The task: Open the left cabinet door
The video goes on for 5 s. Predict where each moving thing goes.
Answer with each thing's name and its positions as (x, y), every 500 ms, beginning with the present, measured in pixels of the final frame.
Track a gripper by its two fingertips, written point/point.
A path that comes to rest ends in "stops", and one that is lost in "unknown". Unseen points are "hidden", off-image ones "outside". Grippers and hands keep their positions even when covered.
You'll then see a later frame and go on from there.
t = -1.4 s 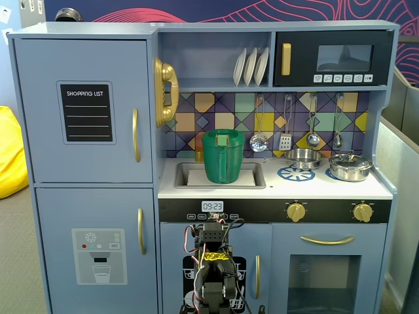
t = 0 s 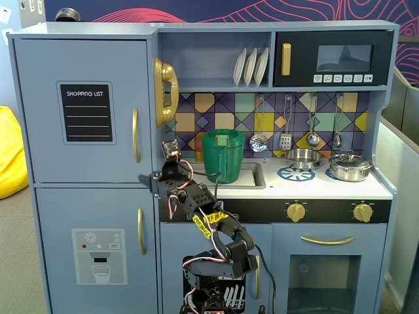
blue cabinet door with shopping list: (86, 111) (86, 112) (85, 113) (84, 113) (83, 114) (82, 115) (76, 118) (70, 122) (65, 124) stops
gripper: (154, 173)/(149, 174) (145, 148)/(140, 149) (129, 142)/(124, 144) (125, 143)/(120, 145) (164, 148)/(160, 149) (163, 151)/(160, 152) (132, 152)/(131, 153) (117, 151)/(116, 152) (139, 158)/(139, 158) (212, 226)/(212, 226) (218, 253)/(218, 253)

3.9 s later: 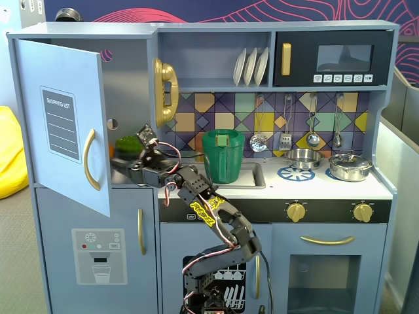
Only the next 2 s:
gripper: (121, 153)/(121, 153) (208, 212)/(207, 212) (219, 252)/(218, 252) (222, 272)/(222, 272) (222, 279)/(222, 279)

